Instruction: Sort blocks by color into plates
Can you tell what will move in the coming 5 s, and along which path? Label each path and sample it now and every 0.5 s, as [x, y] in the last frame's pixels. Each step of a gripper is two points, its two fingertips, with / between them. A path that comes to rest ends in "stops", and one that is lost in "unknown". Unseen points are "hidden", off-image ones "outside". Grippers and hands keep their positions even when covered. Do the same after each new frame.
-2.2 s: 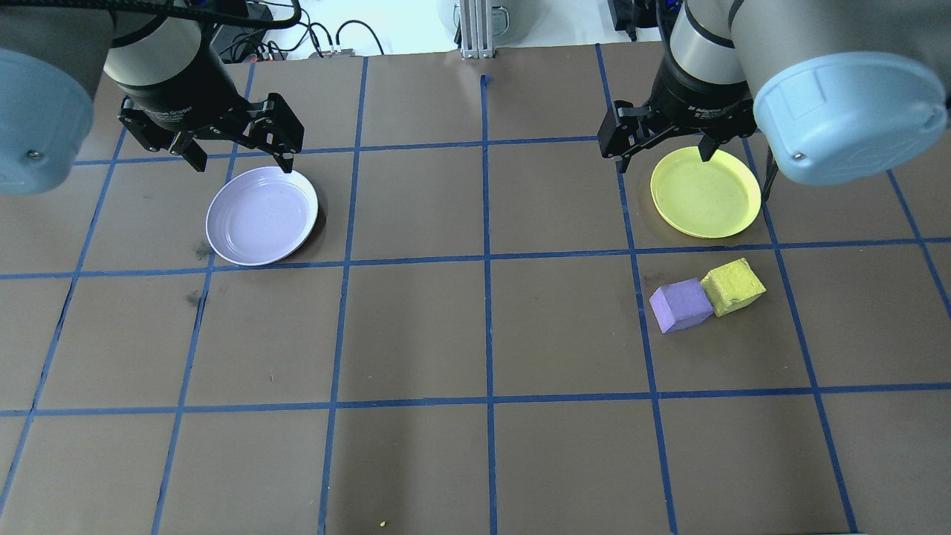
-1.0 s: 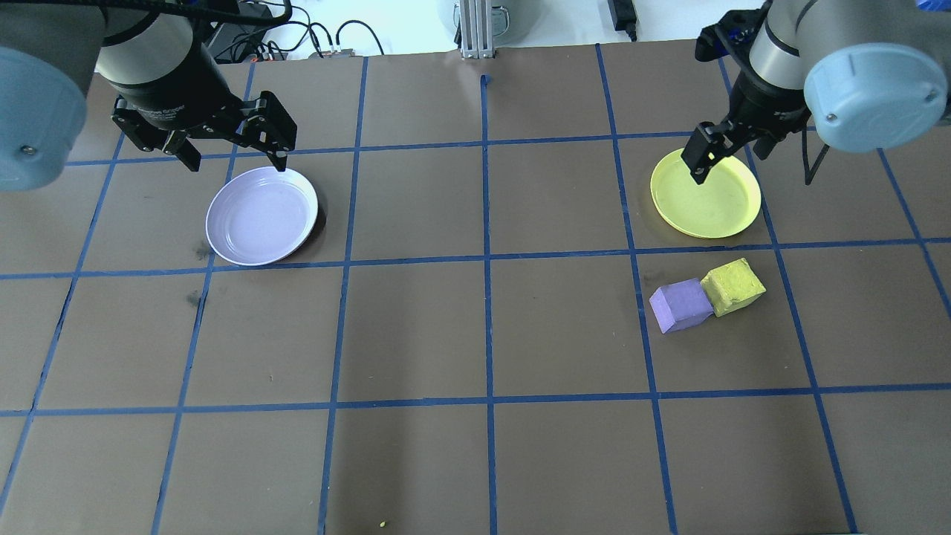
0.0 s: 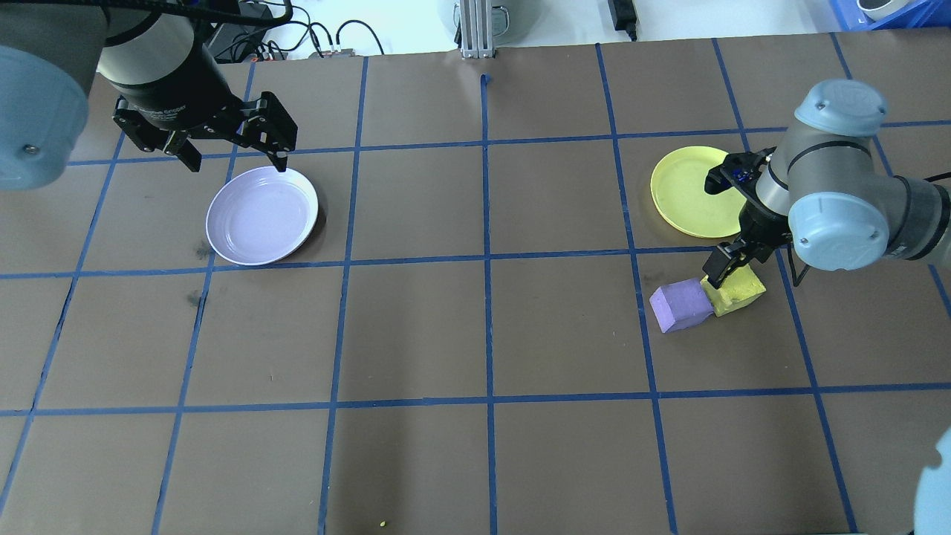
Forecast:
yellow block: [733, 287] [733, 287] [745, 275] [722, 222] [711, 197] [708, 199] [706, 198] stops
robot's right gripper: [716, 286]/[757, 263] [727, 291]/[736, 286] [738, 279]/[749, 274] [709, 214]/[723, 210] [692, 198]/[718, 190] [687, 201]/[726, 187] [684, 199]/[733, 182] [681, 215]/[732, 200] [669, 297]/[720, 281] stops

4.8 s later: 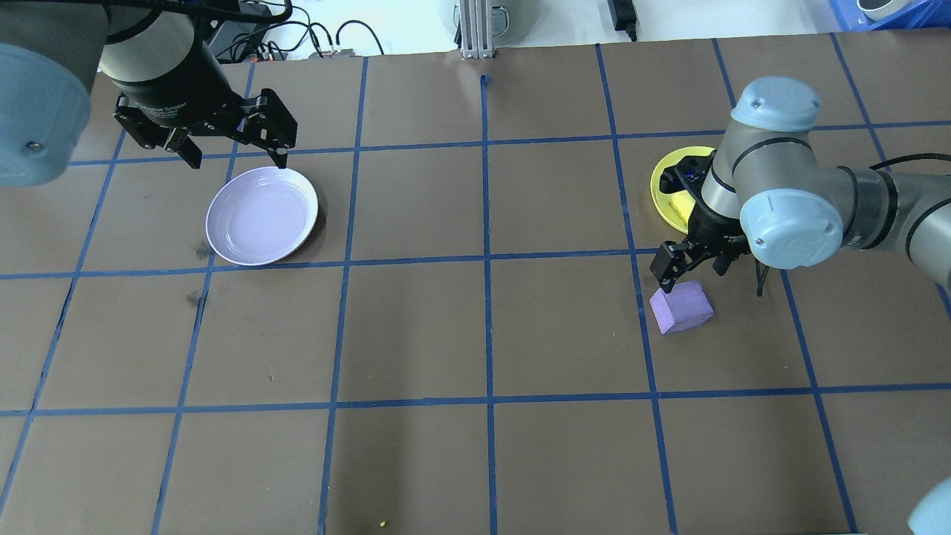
purple block: [681, 305] [681, 305] [683, 307] [651, 294] [543, 294] [439, 302] [417, 302] [408, 291] stops
robot's left gripper: [201, 162]/[281, 162] [201, 161]/[281, 161] [195, 160]/[274, 160] [185, 159]/[265, 159] [182, 157]/[262, 157] [164, 160]/[244, 157] [159, 160]/[239, 157] [158, 169]/[239, 164] [274, 194]/[343, 188] [338, 220]/[400, 224] [357, 249]/[415, 253]
robot's right gripper: [666, 290]/[717, 274] [664, 308]/[714, 292] [680, 320]/[689, 318] [657, 306]/[668, 305] [540, 296]/[552, 295] [414, 314]/[461, 304] [383, 299]/[440, 286] [431, 240]/[491, 228] [525, 188]/[595, 181] [609, 158]/[692, 157] [629, 168]/[716, 164]

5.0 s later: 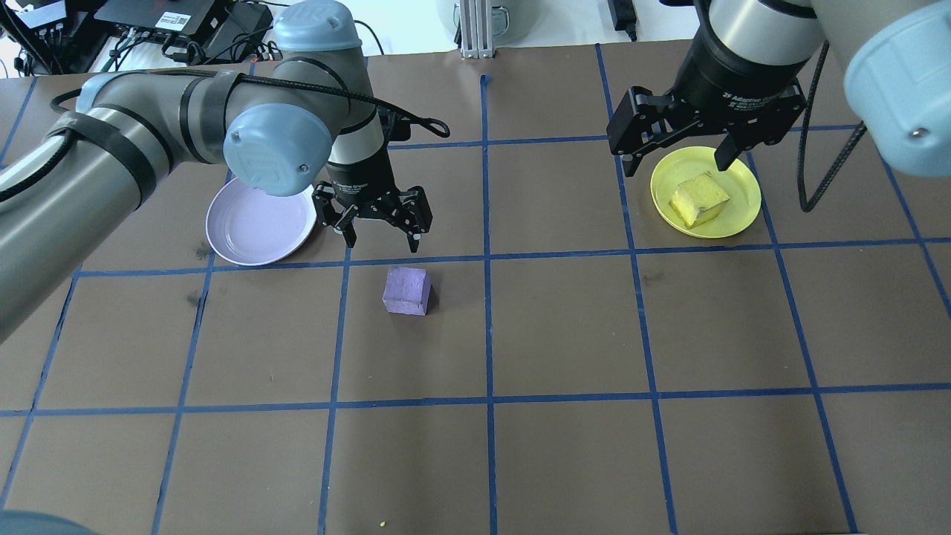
purple block: [407, 290] [407, 290] [407, 290] [407, 290] [398, 282] [328, 207] [269, 175] [260, 183] [264, 187] [275, 183] [275, 183]
robot's left gripper: [357, 250]/[415, 254] [372, 279]/[428, 281] [387, 282]/[440, 287] [403, 288]/[406, 288] [402, 280]/[402, 280] [339, 205]/[339, 205] [262, 161]/[262, 161] [247, 176]/[277, 179] [223, 175]/[274, 181] [202, 147]/[261, 151] [169, 133]/[243, 133]
robot's right gripper: [629, 169]/[716, 164] [631, 170]/[718, 165] [635, 176]/[723, 170] [635, 181]/[724, 175] stops

